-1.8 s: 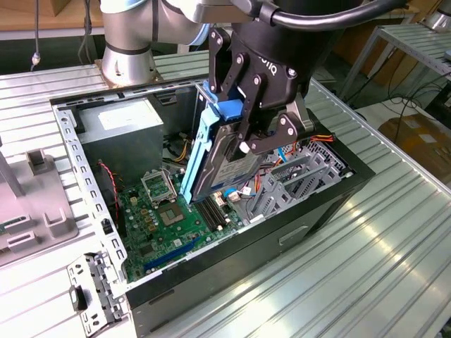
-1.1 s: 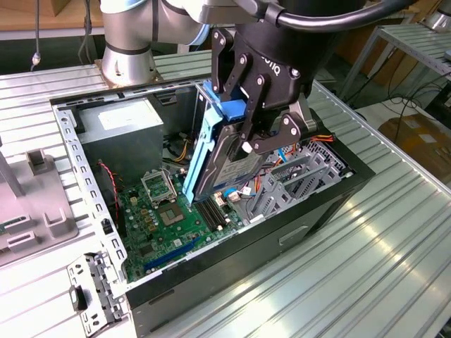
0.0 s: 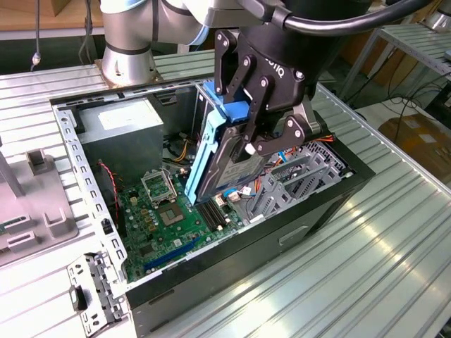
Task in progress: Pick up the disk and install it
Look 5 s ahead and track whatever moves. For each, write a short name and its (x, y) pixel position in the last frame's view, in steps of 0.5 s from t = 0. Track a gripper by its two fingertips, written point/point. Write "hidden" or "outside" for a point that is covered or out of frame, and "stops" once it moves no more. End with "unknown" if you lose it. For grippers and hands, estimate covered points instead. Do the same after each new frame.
hard disk in blue caddy: (234, 150) (236, 150) (240, 150) (247, 149) (253, 148) (259, 148) (265, 147) (271, 146) (275, 145) (279, 144) (283, 144)
gripper: (230, 140)/(243, 159) (232, 141)/(244, 159) (236, 141)/(248, 159) (242, 140)/(255, 158) (249, 139)/(261, 156) (256, 137)/(268, 155) (262, 136)/(275, 153) (267, 136)/(280, 153) (272, 135)/(284, 152) (276, 134)/(289, 150) (279, 133)/(292, 150)

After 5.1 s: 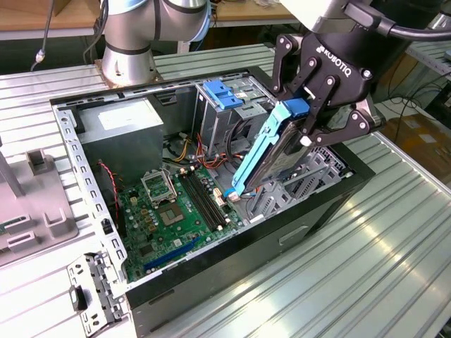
hard disk in blue caddy: (283, 144) (289, 143) (295, 143) (301, 143) (307, 142) (314, 141) (321, 140) (328, 138) (332, 137) (337, 136) (343, 134)
gripper: (280, 133)/(293, 150) (283, 133)/(296, 149) (288, 133)/(301, 149) (295, 133)/(308, 149) (303, 133)/(316, 149) (311, 132)/(324, 147) (320, 131)/(333, 146) (328, 129)/(341, 144) (333, 128)/(346, 143) (339, 127)/(352, 141) (344, 126)/(357, 140)

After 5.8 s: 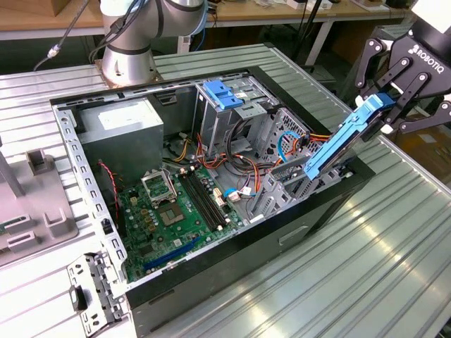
hard disk in blue caddy: (352, 132) (358, 129) (363, 128) (365, 127) (366, 127) (366, 127) (367, 127) (367, 127) (364, 128) (358, 130) (353, 132)
gripper: (354, 122)/(367, 136) (361, 120)/(374, 133) (365, 118)/(378, 131) (369, 117)/(382, 130) (372, 116)/(385, 129) (372, 116)/(385, 129) (372, 116)/(385, 129) (372, 116)/(385, 129) (368, 117)/(381, 131) (362, 120)/(375, 134) (356, 122)/(369, 136)

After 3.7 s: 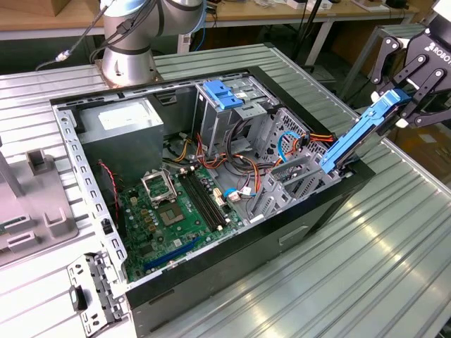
hard disk in blue caddy: (367, 127) (362, 129) (356, 131) (350, 132) (343, 131) (336, 130) (328, 128) (325, 130) (321, 131) (318, 134) (315, 137)
gripper: (371, 116)/(384, 129) (365, 118)/(379, 132) (359, 121)/(372, 135) (354, 123)/(367, 137) (347, 120)/(360, 133) (342, 119)/(354, 132) (330, 118)/(342, 132) (326, 120)/(338, 134) (323, 120)/(334, 134) (320, 124)/(331, 137) (317, 127)/(329, 140)

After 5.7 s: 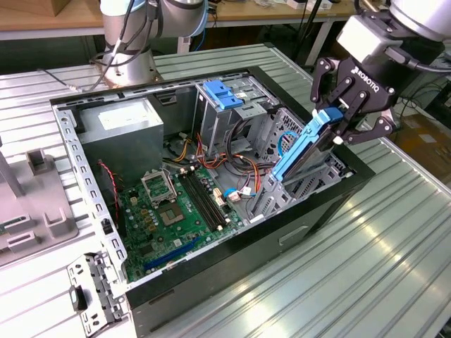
hard disk in blue caddy: (312, 142) (311, 144) (310, 146) (296, 168) (287, 182) stops
gripper: (314, 132)/(325, 145) (312, 135)/(323, 148) (311, 136)/(322, 149) (310, 134)/(324, 151) (310, 134)/(324, 151) (316, 143)/(317, 143) (317, 143)/(318, 143) (320, 143)/(320, 143) (323, 142)/(323, 142) stops

